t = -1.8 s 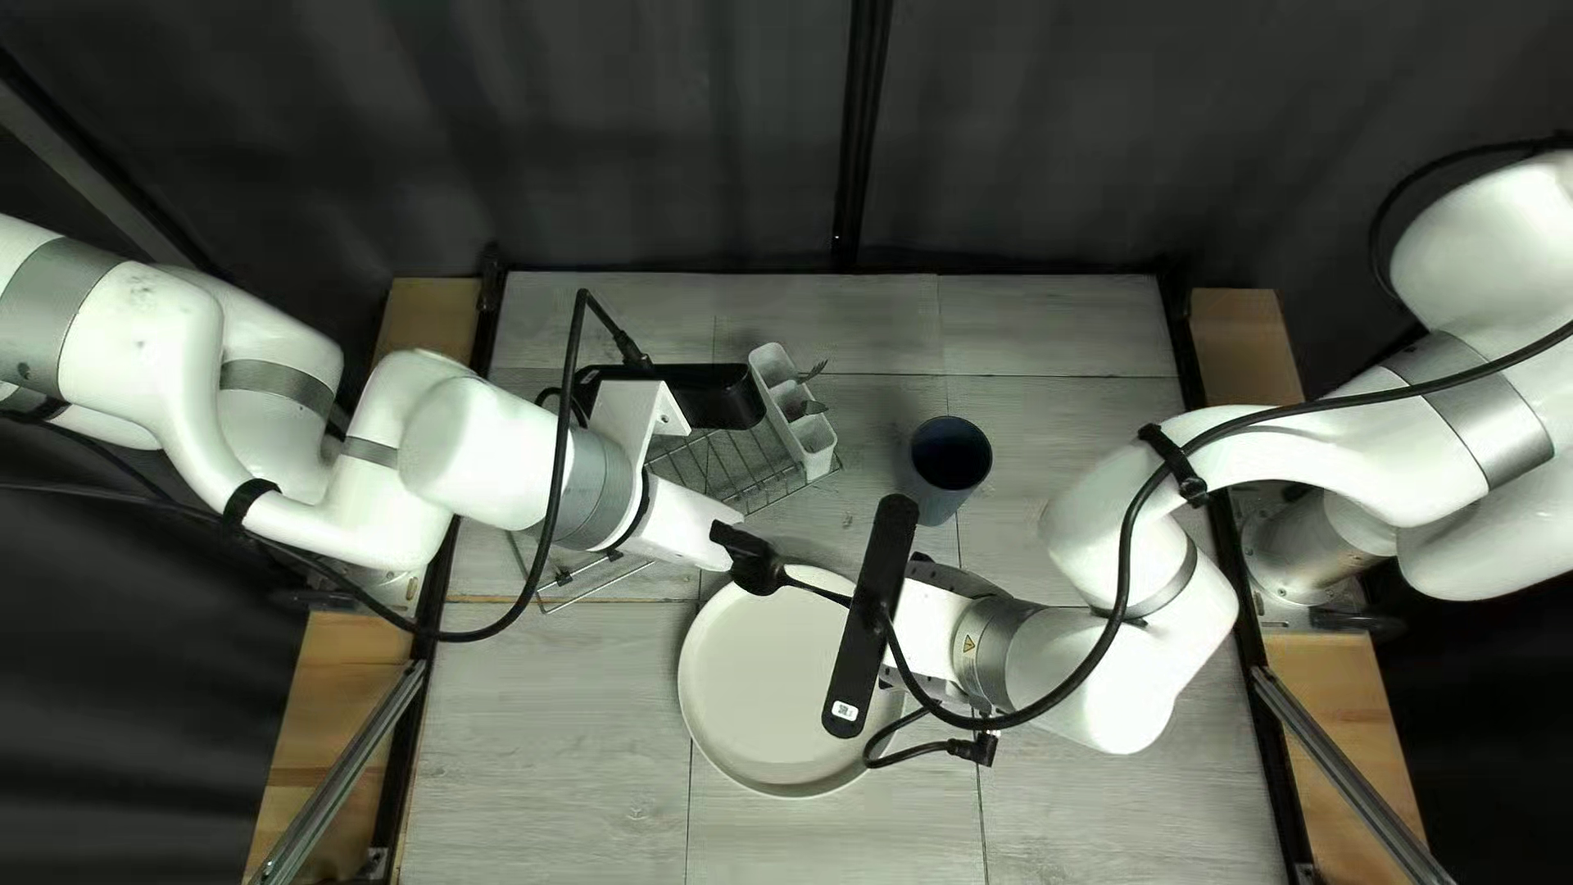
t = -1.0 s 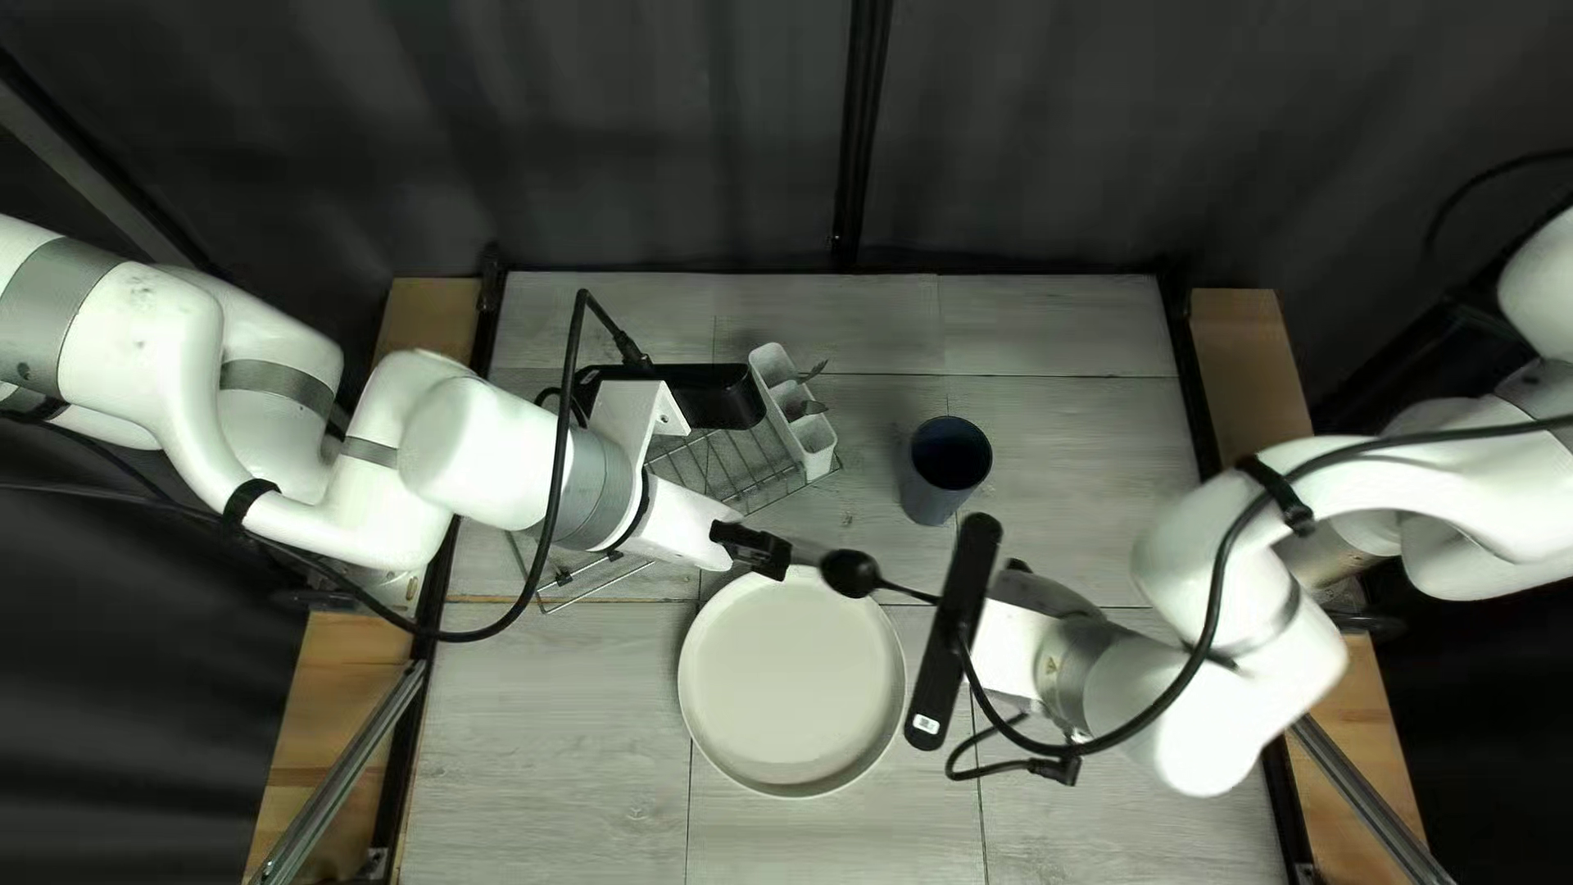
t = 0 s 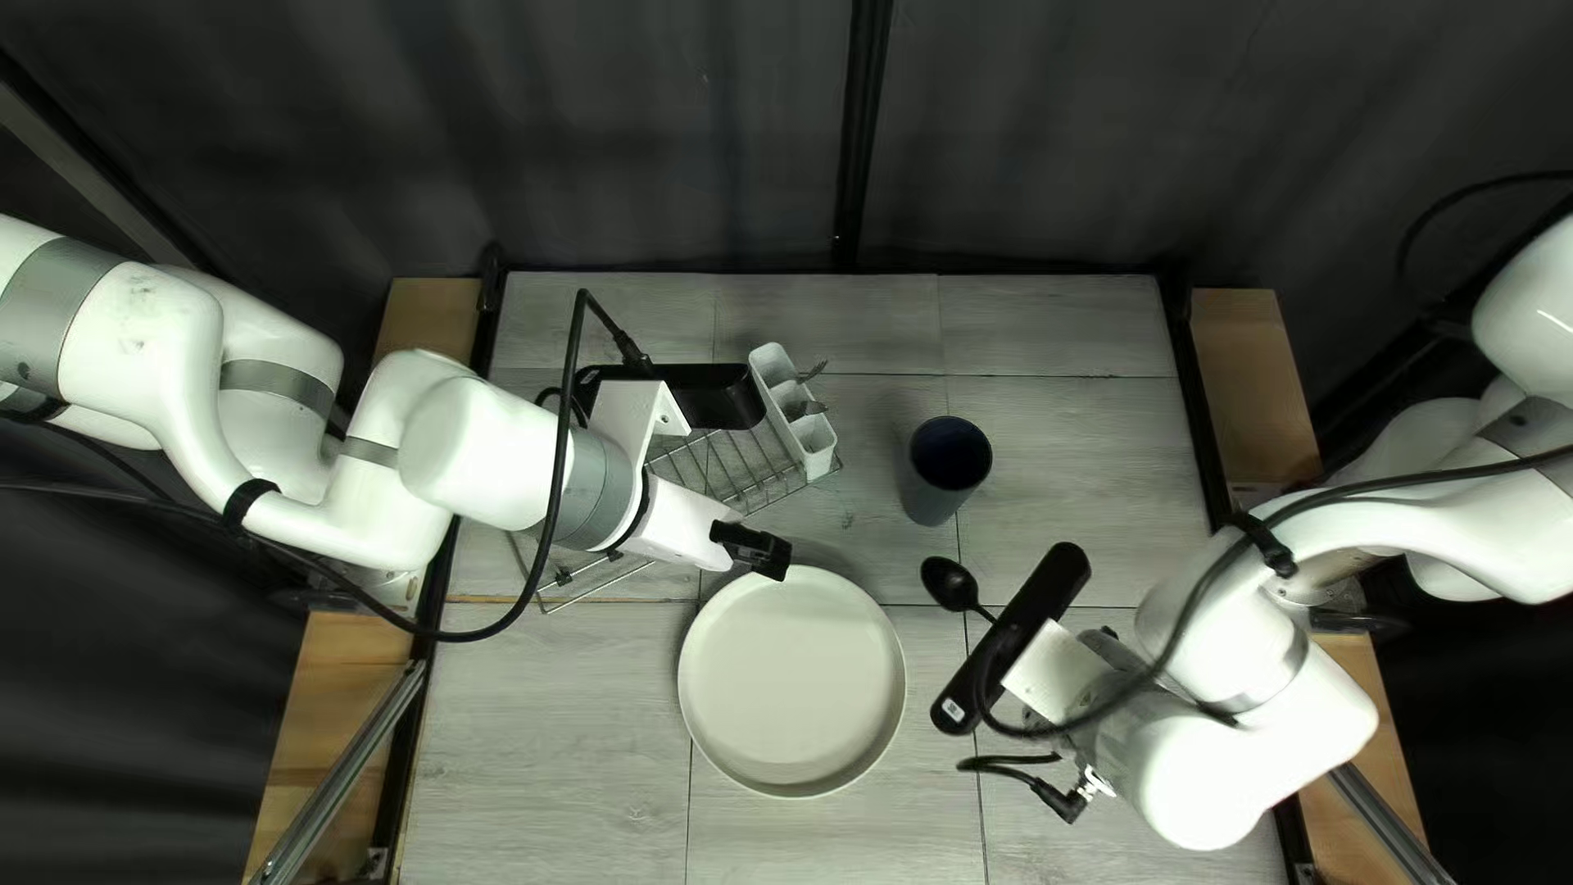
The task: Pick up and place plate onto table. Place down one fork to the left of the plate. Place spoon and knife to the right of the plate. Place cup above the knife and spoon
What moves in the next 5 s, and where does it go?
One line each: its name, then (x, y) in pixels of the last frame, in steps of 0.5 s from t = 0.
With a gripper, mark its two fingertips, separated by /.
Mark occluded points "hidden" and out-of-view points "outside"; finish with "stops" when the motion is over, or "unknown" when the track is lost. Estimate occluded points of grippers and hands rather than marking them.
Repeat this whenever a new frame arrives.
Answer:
black spoon: (1008, 629) (997, 638) (986, 647) (974, 654) (962, 660) stops
robot's right gripper: (1047, 667)/(1047, 667) (1022, 687)/(1022, 687) (1000, 706)/(1000, 706) (967, 707)/(967, 707) (961, 714)/(961, 714) (921, 716)/(1003, 712) (966, 698)/(1053, 687) (1028, 720)/(1109, 674) (1067, 635)/(1128, 569) (1070, 631)/(1130, 565) (1130, 583)/(1146, 487)

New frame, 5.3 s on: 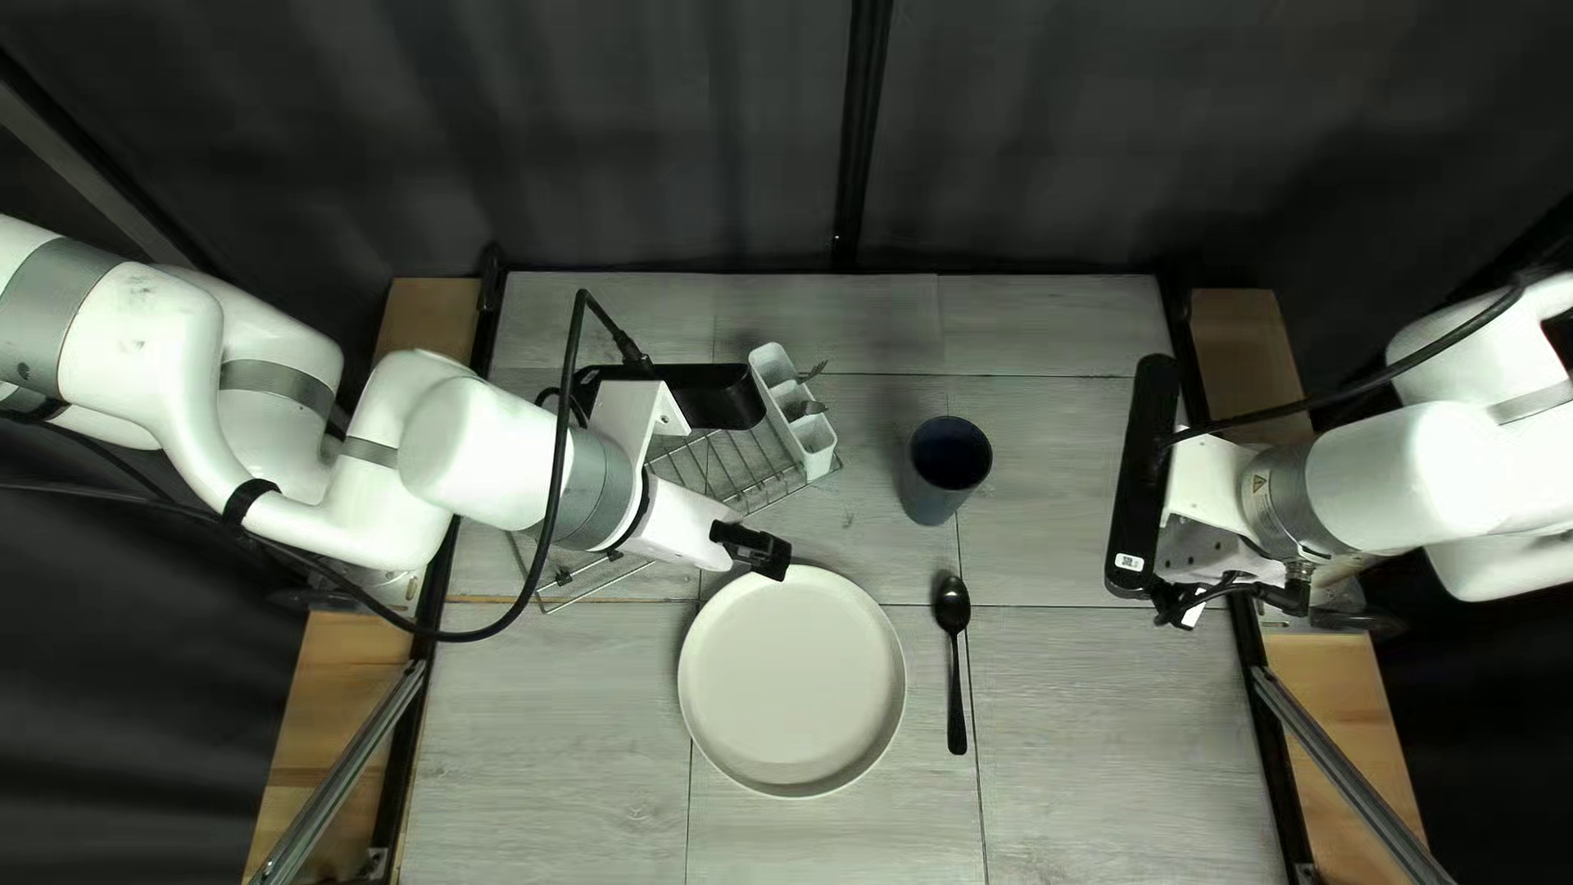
robot's left gripper: (693, 548)/(774, 561) (700, 479)/(782, 502) (724, 405)/(791, 451) (728, 399)/(788, 451) (753, 332)/(766, 411) (792, 345)/(789, 436) (807, 348)/(794, 439) (843, 364)/(803, 445) (846, 382)/(797, 451) (812, 410)/(811, 411) (813, 406)/(812, 407)

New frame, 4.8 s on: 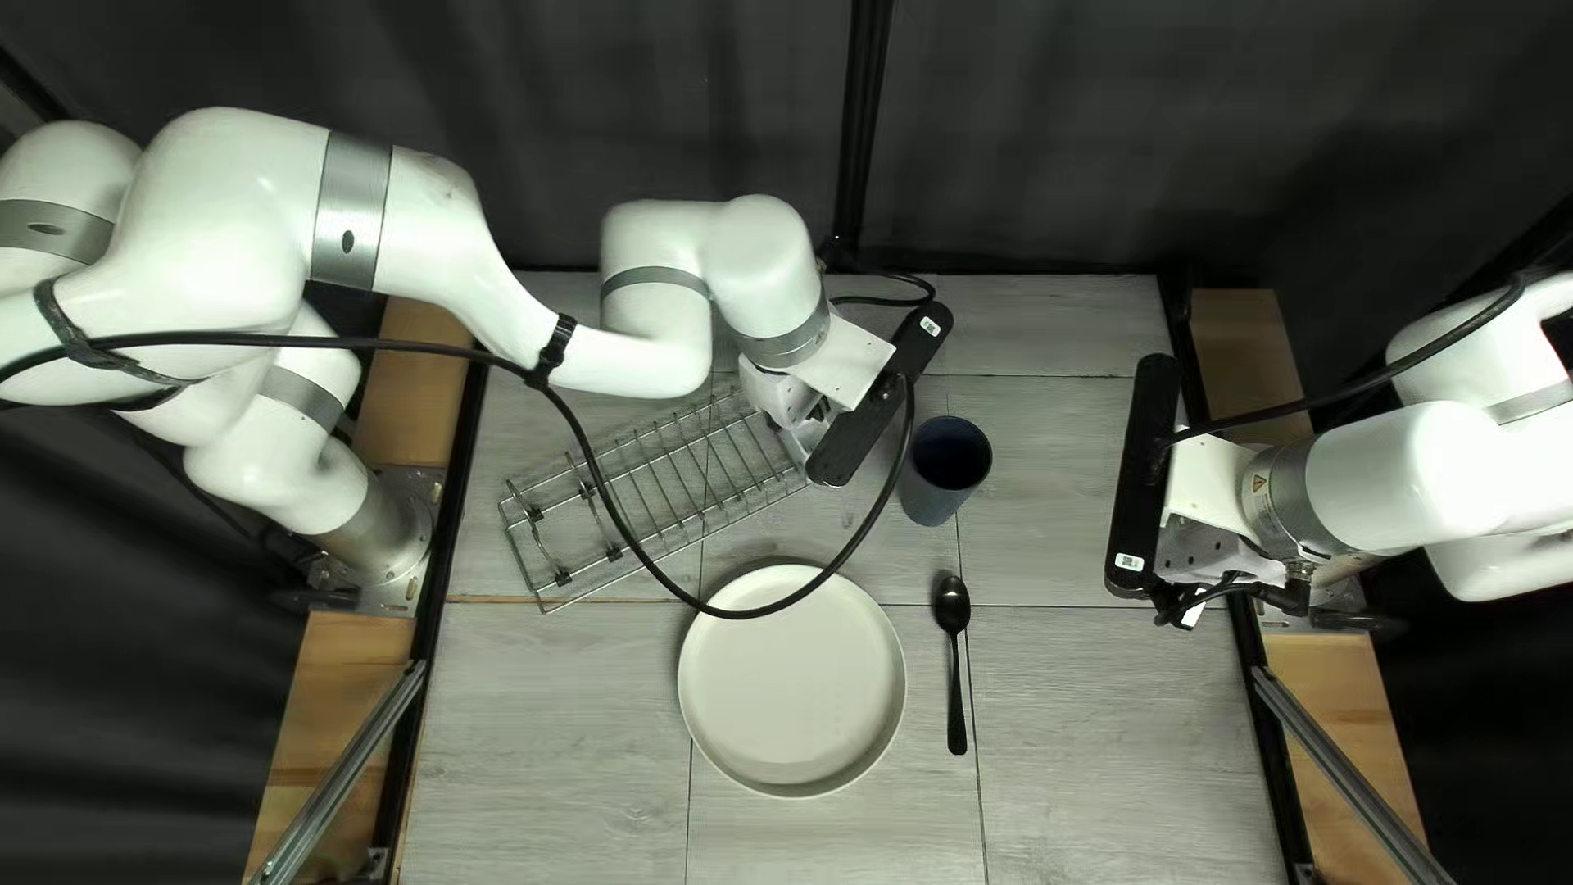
black knife: hidden hidden (750, 408) (766, 447) (786, 494) (800, 540) (794, 578) stops
robot's left gripper: (811, 406)/(810, 407) (800, 385)/(800, 385) (760, 362)/(760, 362) (754, 397)/(754, 397) (770, 476)/(770, 476) (770, 532)/(770, 532) (755, 571)/(755, 571) stops
robot's right gripper: (1133, 581)/(1147, 484) (1133, 581)/(1147, 484) (1133, 581)/(1147, 484) (1133, 581)/(1147, 484) (1133, 581)/(1147, 484) (1133, 581)/(1147, 484) (1133, 581)/(1147, 484) (1133, 581)/(1147, 484) (1129, 554)/(1131, 460) (1068, 572)/(1047, 485) (979, 585)/(957, 501)

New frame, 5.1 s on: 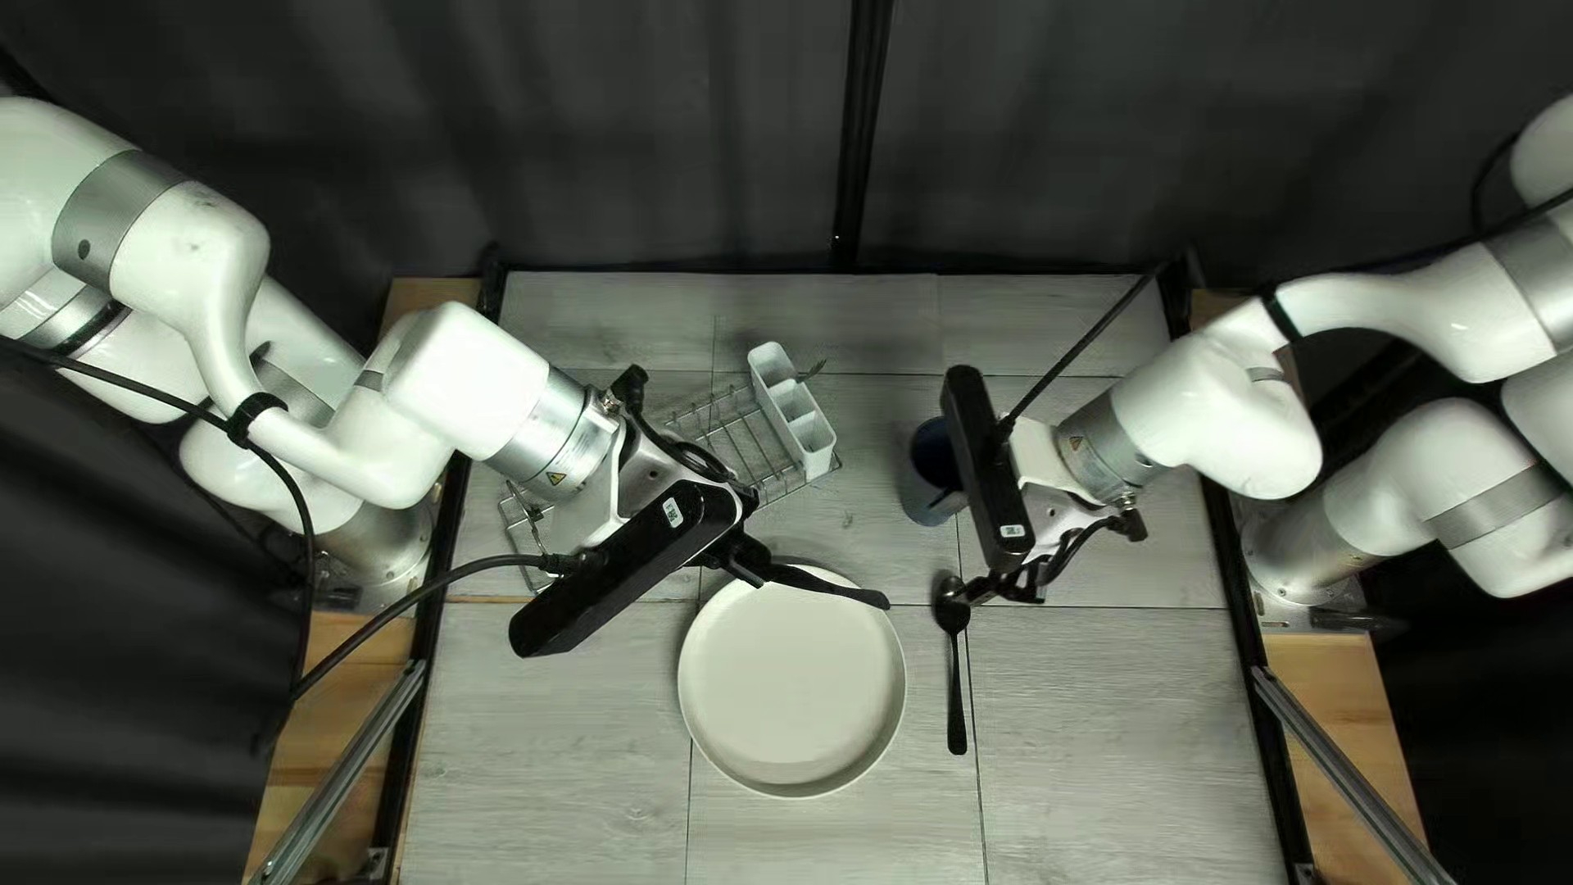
black knife: (794, 578) (794, 578) (794, 578) (794, 578) (809, 576) (903, 581) (946, 581) (975, 565) (1012, 564) (1047, 589) (1069, 626)
robot's left gripper: (754, 571)/(754, 571) (754, 571)/(754, 571) (754, 571)/(754, 571) (754, 571)/(754, 571) (785, 535)/(705, 593) stops
robot's right gripper: (969, 588)/(946, 504) (921, 604)/(892, 523) (886, 615)/(851, 534) (853, 594)/(853, 594) (853, 594)/(853, 594) (908, 585)/(908, 585) (974, 588)/(974, 588) (995, 584)/(995, 584) (1066, 604)/(1066, 604) (1075, 625)/(1075, 625) (1090, 677)/(1090, 677)

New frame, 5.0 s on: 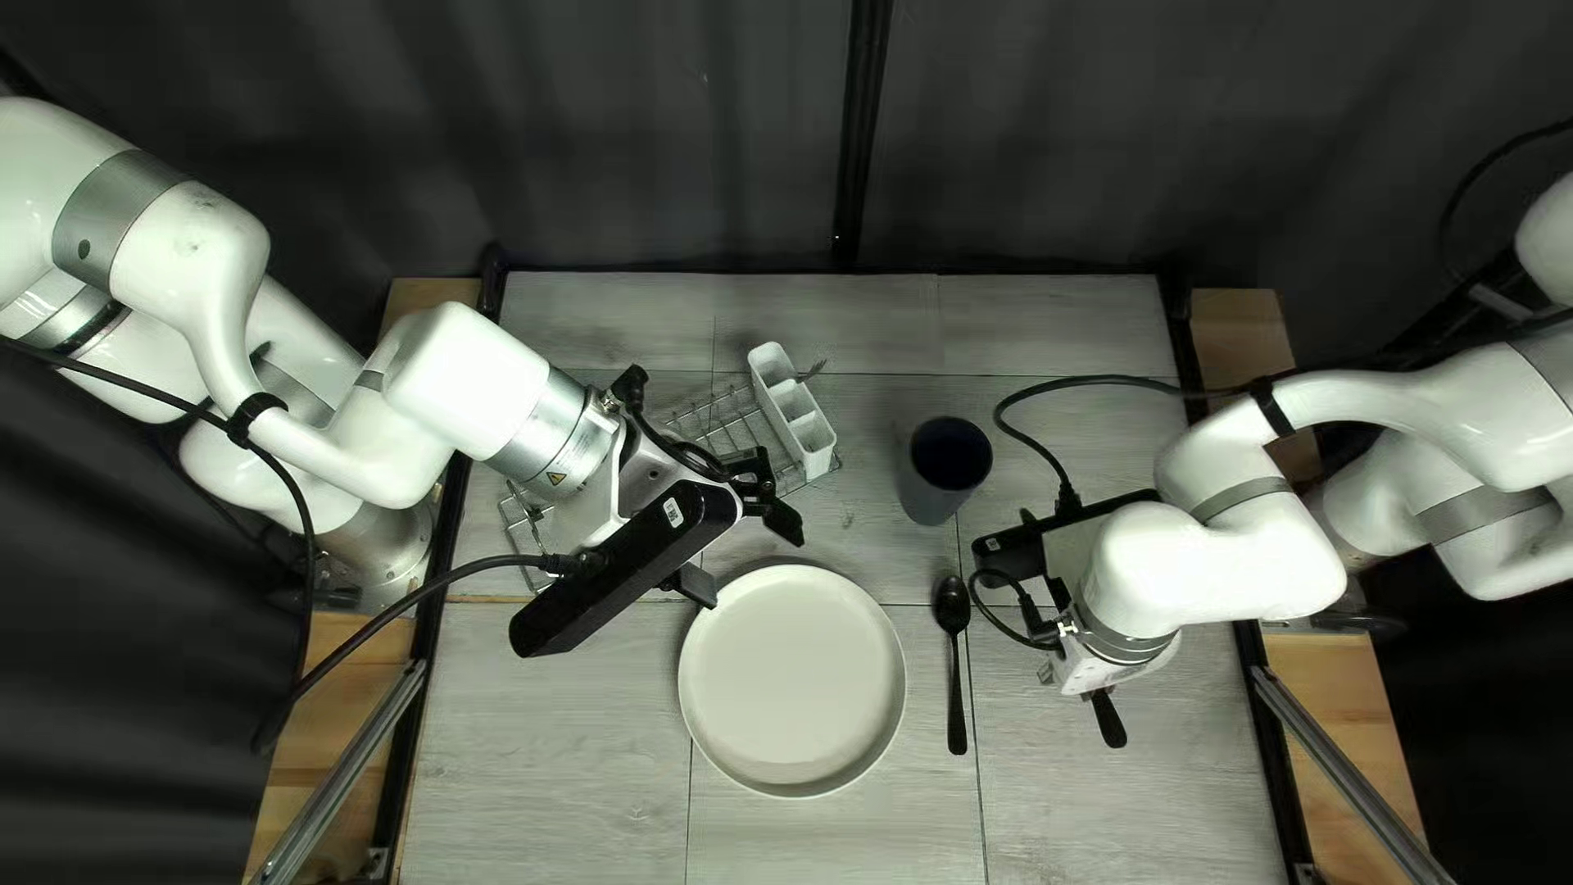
black knife: (1069, 627) (1067, 672) (1042, 681) (1021, 679) (1004, 676) (989, 671) stops
robot's right gripper: (1090, 678)/(1090, 678) (1075, 721)/(1075, 721) (1047, 733)/(1047, 733) (1026, 725)/(1026, 725) (980, 716)/(1053, 719) (997, 710)/(1082, 709) (1022, 687)/(1109, 672) (983, 716)/(1064, 690) (942, 680)/(1023, 666) (939, 669)/(1004, 662) (948, 665)/(984, 662)

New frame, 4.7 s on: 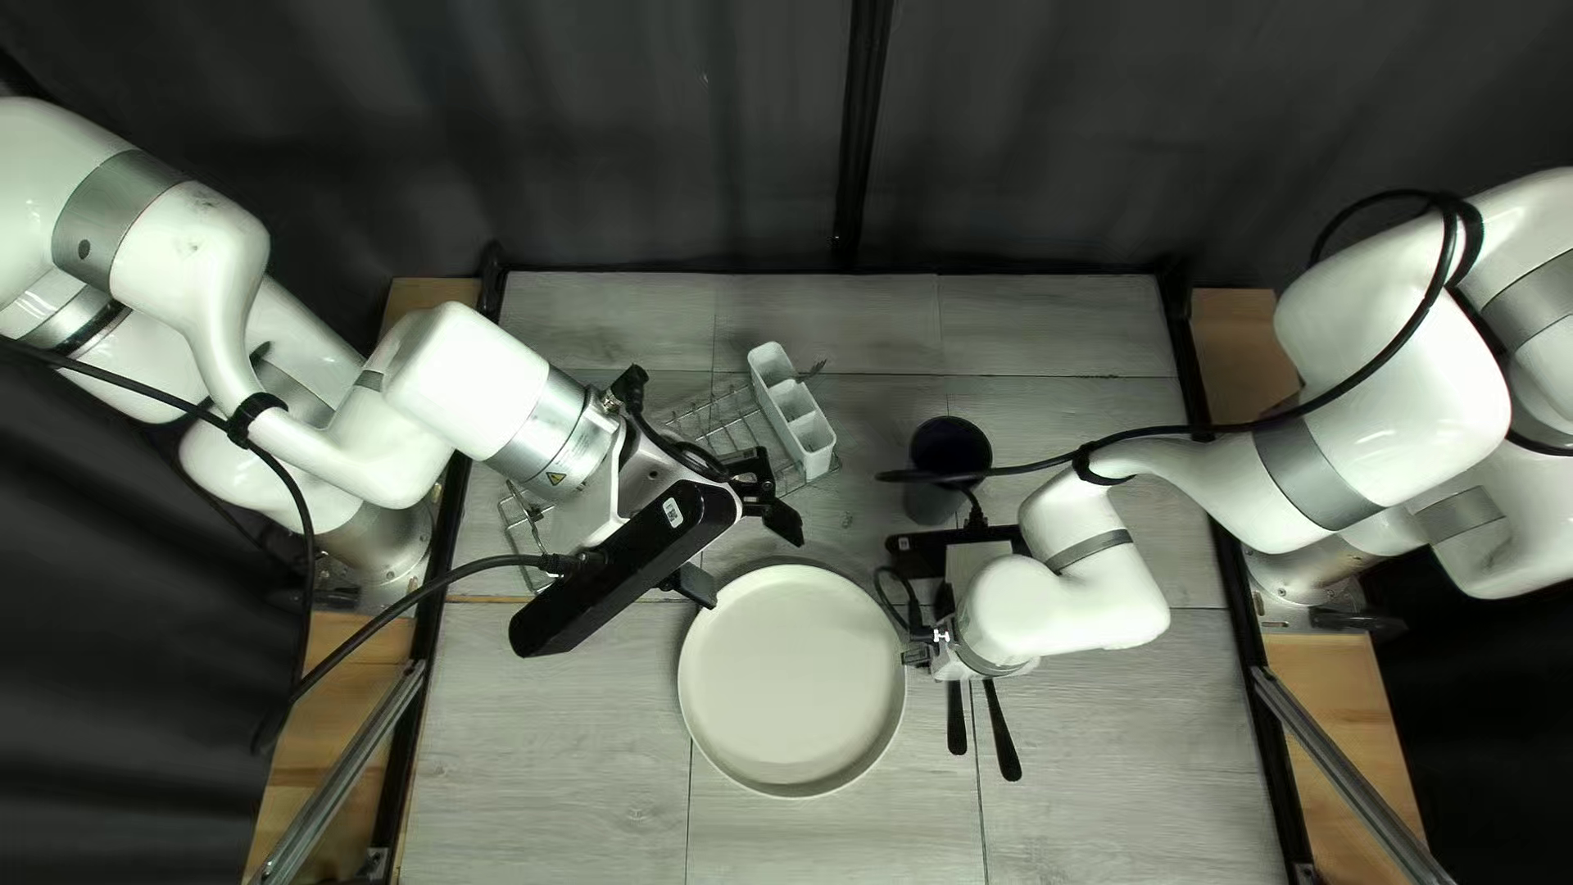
black spoon: (954, 661) (955, 663) (963, 675) (970, 702) (961, 691) stops
robot's right gripper: (949, 665)/(989, 662) (961, 664)/(969, 664) (969, 679)/(972, 679) (971, 706)/(973, 706) (963, 690)/(964, 690) (964, 698)/(969, 697) (945, 690)/(1031, 685) (1029, 666)/(1115, 631) (1069, 622)/(1129, 555) (1124, 562)/(1148, 478) (1124, 562)/(1148, 478)

